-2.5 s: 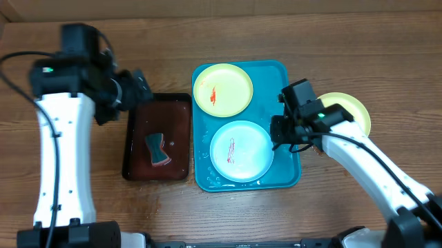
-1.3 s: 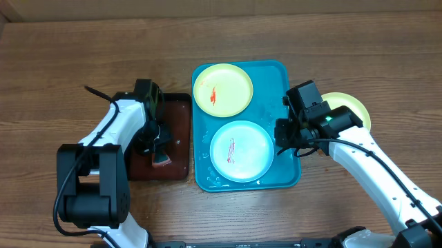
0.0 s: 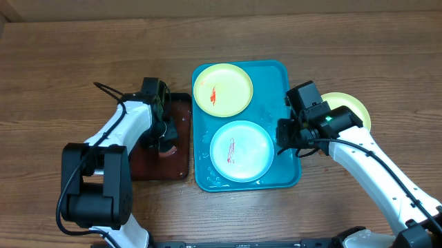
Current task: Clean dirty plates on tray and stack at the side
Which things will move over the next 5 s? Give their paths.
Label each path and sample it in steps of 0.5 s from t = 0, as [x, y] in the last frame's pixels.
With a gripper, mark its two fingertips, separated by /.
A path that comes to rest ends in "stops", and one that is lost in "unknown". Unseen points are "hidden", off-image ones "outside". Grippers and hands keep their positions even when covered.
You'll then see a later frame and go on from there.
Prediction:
green and pink sponge: [167, 145] [165, 145] [164, 144] [163, 144] [163, 144] [159, 127] [157, 121] [158, 121] [192, 123] [225, 128] [223, 138]
left gripper: [162, 144]/[171, 144] [161, 143]/[169, 143] [159, 142]/[167, 142] [159, 142]/[166, 141] [159, 142]/[166, 141] [154, 124]/[162, 123] [153, 118]/[161, 117] [154, 118]/[161, 117] [188, 121]/[195, 120] [221, 125]/[229, 125] [220, 135]/[228, 136]
right gripper: [279, 143]/[280, 134] [282, 143]/[283, 134] [284, 142]/[286, 133] [285, 142]/[287, 133] [285, 142]/[287, 133] [287, 140]/[288, 131] [277, 141]/[278, 133] [272, 145]/[271, 139] [270, 146]/[268, 141] stops

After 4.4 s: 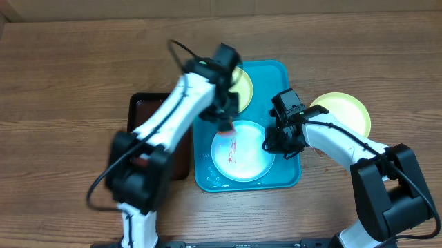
green and pink sponge: [226, 126] [224, 136] [233, 141] [230, 142] [223, 142] [230, 142] [236, 143] [230, 150] [237, 143] [240, 141] [251, 142]
light blue plate: [243, 151] [243, 150] [244, 149] [244, 148] [244, 149] [245, 148] [246, 148] [247, 145] [254, 139] [257, 136] [256, 135]
left gripper: [222, 123]/[229, 123] [220, 133]/[228, 134] [230, 137]/[238, 137] [227, 138]/[234, 139] [220, 139]/[227, 141] [227, 138]/[235, 140] [233, 139]/[241, 141] [227, 146]/[235, 148] [234, 139]/[242, 141] [236, 139]/[243, 139] [248, 139]/[255, 140]
right gripper: [269, 146]/[266, 141] [269, 146]/[266, 141] [269, 146]/[266, 141] [269, 146]/[266, 141] [269, 145]/[266, 141] [270, 145]/[267, 141] [271, 145]/[267, 140] [272, 144]/[268, 139] [278, 139]/[275, 134] stops

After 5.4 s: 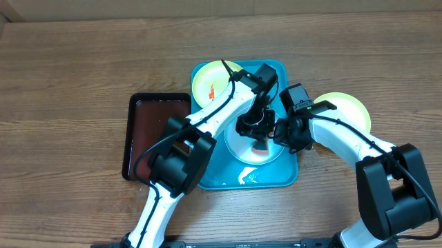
green and pink sponge: [260, 143] [259, 138] [258, 134] [249, 145] [233, 126] [154, 116] [162, 133] [168, 146] [168, 146] [168, 146] hidden
light blue plate: [255, 134] [255, 134] [256, 134] [256, 135] [256, 135] [256, 135] [257, 132] [247, 124] [195, 110] [175, 122] [172, 120]
left gripper: [257, 140]/[264, 141] [256, 135]/[264, 136] [256, 130]/[263, 132] [245, 141]/[253, 141] [229, 123]/[237, 123] [149, 113]/[157, 112] [151, 115]/[164, 112] [146, 108]/[162, 105] [118, 78]/[128, 74] stops
right gripper: [278, 138]/[275, 133] [279, 138]/[275, 133] [279, 138]/[276, 133] [280, 138]/[277, 134] [280, 138]/[276, 134] [280, 138]/[276, 134] [281, 132]/[277, 127] [270, 123]/[267, 118] [216, 111]/[211, 106] [178, 122]/[174, 117] [170, 120]/[172, 113]

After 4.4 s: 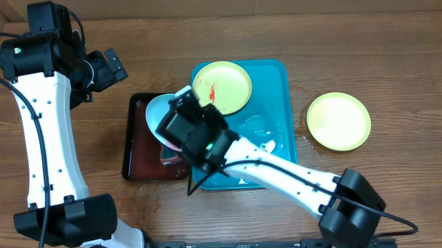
light blue plate: [176, 123] [173, 120] [172, 119] [172, 118] [172, 118] [197, 104] [245, 87] [291, 103] [338, 120] stops
right gripper: [180, 123]/[174, 118] [171, 120]/[173, 114] [168, 119]/[172, 112] [168, 118]/[172, 112] [168, 118]/[172, 112] [200, 100]/[197, 94] [266, 77]/[260, 72] [312, 98]/[306, 93] [358, 119]/[353, 114] [269, 93]/[267, 85] [250, 95]/[247, 89]

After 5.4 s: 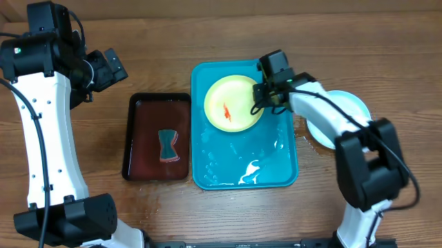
green and pink sponge: [168, 146] [168, 146] [168, 146] [168, 146] [168, 146] [168, 148] [164, 134] [165, 141] [160, 127] [173, 88] [198, 104]
yellow plate: [234, 103] [249, 123] [246, 125] [247, 125] [247, 125] [247, 125] [247, 125] [247, 125] [247, 125] [245, 127] [244, 128]
left gripper: [117, 79]/[126, 76] [110, 84]/[123, 81] [113, 85]/[129, 81] [136, 112]/[149, 109] [158, 138]/[168, 137] [164, 146]/[173, 146] [160, 131]/[168, 131] [161, 139]/[168, 139] [156, 124]/[164, 123] [169, 85]/[178, 83] [194, 101]/[202, 100]
right gripper: [258, 99]/[254, 93] [276, 118]/[272, 114] [272, 132]/[269, 127] [277, 130]/[275, 123] [283, 128]/[282, 119] [286, 129]/[285, 120] [287, 127]/[288, 117] [286, 125]/[287, 115] [277, 124]/[277, 115] [270, 127]/[267, 122] [269, 127]/[266, 122]

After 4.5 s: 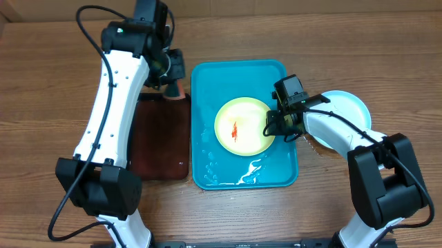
green and pink sponge: [173, 88] [198, 104] [224, 121] [226, 123] [252, 136] [230, 138] [228, 130] [248, 136] [245, 137] [238, 125] [251, 125]
yellow plate: [245, 127] [244, 128] [243, 129] [243, 129] [245, 131] [243, 132] [242, 129] [248, 128] [252, 122] [253, 120] [256, 121]
left gripper: [169, 85]/[178, 83] [194, 101]/[202, 100] [219, 118]/[227, 117] [223, 119]/[231, 121] [249, 132]/[257, 134] [227, 134]/[235, 135] [225, 126]/[233, 128] [245, 132]/[252, 134] [242, 133]/[249, 133] [235, 121]/[243, 122] [248, 122]/[256, 123]

